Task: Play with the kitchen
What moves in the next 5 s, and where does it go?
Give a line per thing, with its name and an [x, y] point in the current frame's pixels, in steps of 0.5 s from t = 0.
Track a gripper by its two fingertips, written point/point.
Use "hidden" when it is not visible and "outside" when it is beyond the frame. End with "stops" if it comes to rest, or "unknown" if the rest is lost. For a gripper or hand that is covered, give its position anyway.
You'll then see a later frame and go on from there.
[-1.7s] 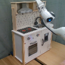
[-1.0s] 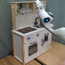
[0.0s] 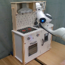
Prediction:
white toy microwave door: [42, 6] [42, 6] [42, 6] [42, 6] [42, 6] [42, 6] [42, 6] [43, 6] [43, 6] [44, 6] [46, 6]
white robot gripper: [36, 6]/[37, 11] [37, 7]/[37, 11] [37, 7]/[37, 11] [37, 7]/[37, 11] [37, 6]/[37, 11] [37, 6]/[36, 10] [36, 5]/[36, 10] [38, 4]/[37, 9] [40, 4]/[39, 8] [42, 3]/[41, 8] [44, 4]/[43, 9]

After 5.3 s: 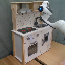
white toy microwave door: [47, 6] [48, 6] [48, 6] [49, 6] [50, 6] stops
white robot gripper: [46, 4]/[45, 9] [48, 4]/[47, 9] [48, 4]/[47, 9] [50, 5]/[49, 9] [51, 5]/[50, 10] [51, 5]/[50, 10] [51, 4]/[50, 9] [45, 7]/[45, 11] [39, 11]/[40, 16] [35, 16]/[36, 21] [34, 20]/[36, 25]

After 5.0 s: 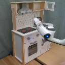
white robot gripper: [34, 20]/[36, 25] [35, 22]/[37, 27] [36, 24]/[38, 28] [37, 25]/[39, 29] [38, 27]/[40, 31] [40, 29]/[42, 33] [41, 31]/[43, 35] [42, 33]/[44, 37] [42, 34]/[44, 38] [42, 33]/[44, 38] [41, 33]/[42, 38]

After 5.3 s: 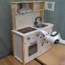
white robot gripper: [39, 33]/[41, 38] [38, 33]/[39, 38] [37, 33]/[39, 37] [37, 34]/[39, 36] [37, 35]/[39, 36] [37, 35]/[39, 36] [37, 35]/[39, 35] [37, 36]/[39, 35] [37, 36]/[39, 35] [36, 36]/[40, 34] [36, 36]/[40, 34]

